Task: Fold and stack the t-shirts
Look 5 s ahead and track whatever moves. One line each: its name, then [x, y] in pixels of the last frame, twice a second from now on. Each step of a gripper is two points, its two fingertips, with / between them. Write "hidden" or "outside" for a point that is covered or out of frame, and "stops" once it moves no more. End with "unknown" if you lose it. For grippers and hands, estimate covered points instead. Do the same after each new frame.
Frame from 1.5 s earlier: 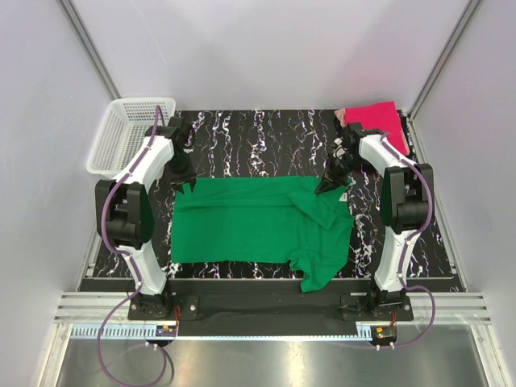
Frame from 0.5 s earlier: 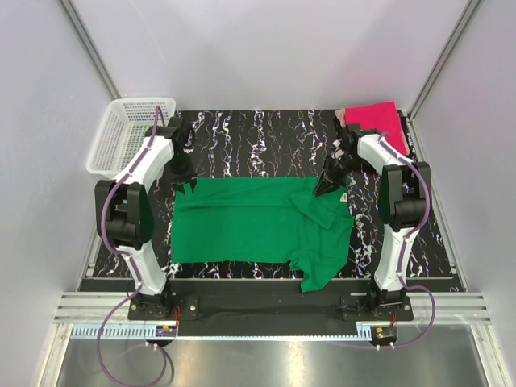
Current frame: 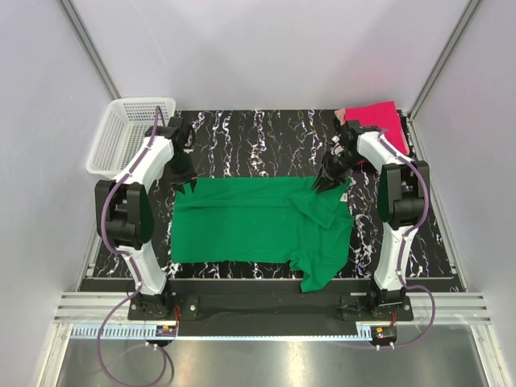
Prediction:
robot's left gripper: [185, 192]/[192, 190] [185, 192]/[192, 190] [185, 192]/[192, 190] [186, 196]/[193, 195] [186, 197]/[193, 195] [186, 195]/[192, 193] [185, 193]/[192, 191] [190, 189]/[197, 188] [192, 190]/[199, 188] [196, 191]/[203, 190] [196, 196]/[203, 195]
robot's right gripper: [313, 190]/[317, 192] [313, 193]/[315, 194] [314, 199]/[314, 199] [312, 199]/[312, 199] [309, 191]/[316, 195] [317, 194]/[323, 198] [316, 193]/[322, 197] [313, 186]/[318, 190] [308, 189]/[314, 194] [309, 197]/[314, 201] [309, 204]/[309, 204]

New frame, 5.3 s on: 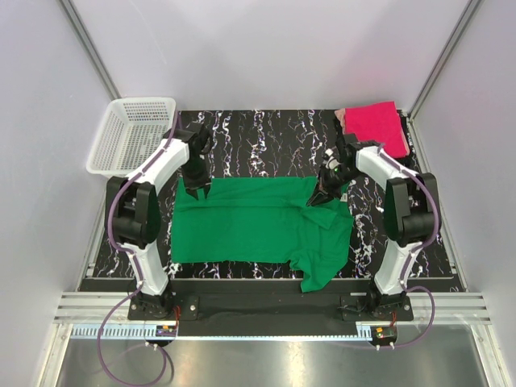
robot's left gripper: [199, 198]/[205, 196] [200, 198]/[206, 196] [200, 200]/[206, 198] [205, 186]/[212, 185] [198, 209]/[205, 208] [186, 213]/[192, 212] [184, 195]/[191, 194] [186, 186]/[193, 184] [188, 185]/[194, 183] [189, 187]/[195, 186] [194, 186]/[195, 186]
robot's right gripper: [308, 206]/[308, 206] [300, 221]/[300, 221] [301, 237]/[304, 239] [295, 211]/[296, 212] [302, 210]/[304, 210] [310, 214]/[312, 214] [319, 209]/[322, 210] [328, 179]/[330, 180] [335, 188]/[335, 188] stops

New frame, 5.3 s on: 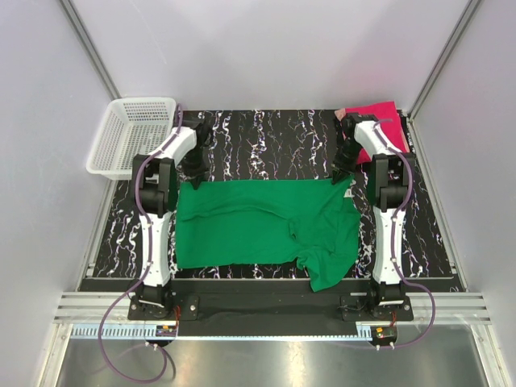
green t-shirt: [271, 225] [272, 221] [272, 221] [272, 221] [272, 221] [273, 219] [274, 215] stops
robot's left gripper: [195, 188]/[195, 188] [199, 174]/[199, 174] [195, 179]/[197, 179] [188, 185]/[192, 184] [190, 190]/[194, 189] [195, 186]/[195, 186] [197, 179]/[197, 179] [192, 170]/[199, 168] [167, 197]/[179, 192] [158, 227]/[169, 222] [163, 234]/[176, 229]
robot's right gripper: [334, 184]/[334, 184] [333, 174]/[333, 174] [331, 176]/[336, 178] [333, 174]/[338, 176] [336, 182]/[336, 182] [335, 181]/[335, 181] [334, 172]/[334, 172] [334, 168]/[338, 169] [347, 180]/[353, 183] [342, 238]/[347, 242] [345, 247]/[349, 251]

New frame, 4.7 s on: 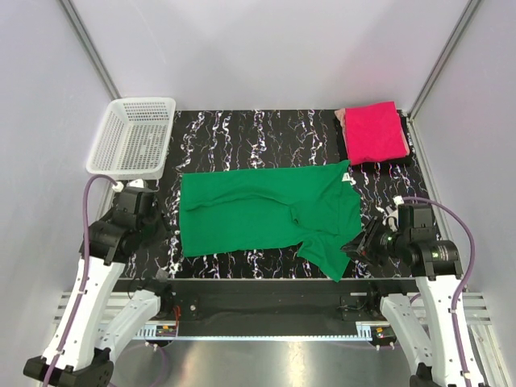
robot's left gripper: [161, 234]/[172, 229] [177, 232]/[190, 227] [188, 215]/[202, 210] [181, 216]/[194, 211] [183, 210]/[196, 205] [183, 212]/[196, 208] [187, 210]/[191, 209] [179, 216]/[185, 214] [175, 218]/[184, 216] [180, 206]/[188, 204] [177, 222]/[186, 220]
robot's right gripper: [342, 248]/[347, 252] [344, 237]/[349, 241] [339, 237]/[344, 241] [339, 240]/[344, 244] [339, 241]/[344, 245] [339, 242]/[344, 246] [338, 242]/[344, 246] [337, 240]/[343, 244] [338, 235]/[343, 239] stops

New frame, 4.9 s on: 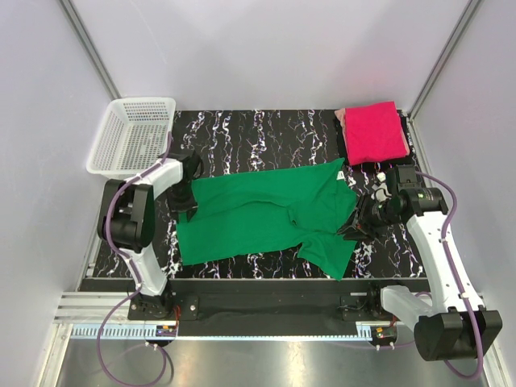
robot's left gripper: [178, 221]/[187, 219] [175, 222]/[185, 220] [181, 207]/[191, 205] [181, 210]/[194, 205] [188, 207]/[201, 203] [189, 195]/[201, 191] [187, 188]/[199, 184] [187, 189]/[199, 185] [186, 194]/[198, 190] [186, 190]/[196, 187] [189, 189]/[192, 188]
robot's right gripper: [338, 233]/[344, 237] [339, 223]/[345, 227] [334, 190]/[338, 193] [330, 163]/[334, 165] [340, 162]/[343, 164] [338, 169]/[340, 170] [338, 165]/[341, 166] [327, 154]/[329, 156] [327, 163]/[329, 165] [329, 168]/[332, 169] [332, 171]/[332, 171]

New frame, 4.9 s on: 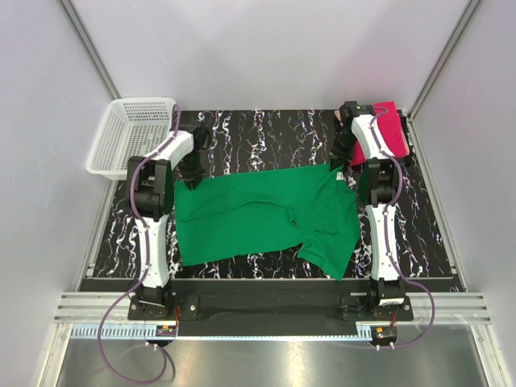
green t-shirt: [272, 216] [270, 212] [271, 209] [271, 205] stops
robot's left gripper: [189, 189]/[192, 188] [192, 179]/[192, 179] [194, 176]/[194, 176] [199, 171]/[199, 171] [195, 170]/[204, 167] [184, 155]/[196, 151] [181, 165]/[193, 161] [186, 173]/[198, 170] [186, 172]/[197, 170] [193, 172]/[193, 172] [188, 173]/[189, 172]
robot's right gripper: [332, 171]/[332, 171] [332, 171]/[332, 171] [334, 170]/[334, 170] [335, 167]/[335, 167] [335, 166]/[335, 166] [331, 143]/[335, 146] [334, 146]/[336, 148] [332, 161]/[334, 162] [333, 163]/[334, 164] stops

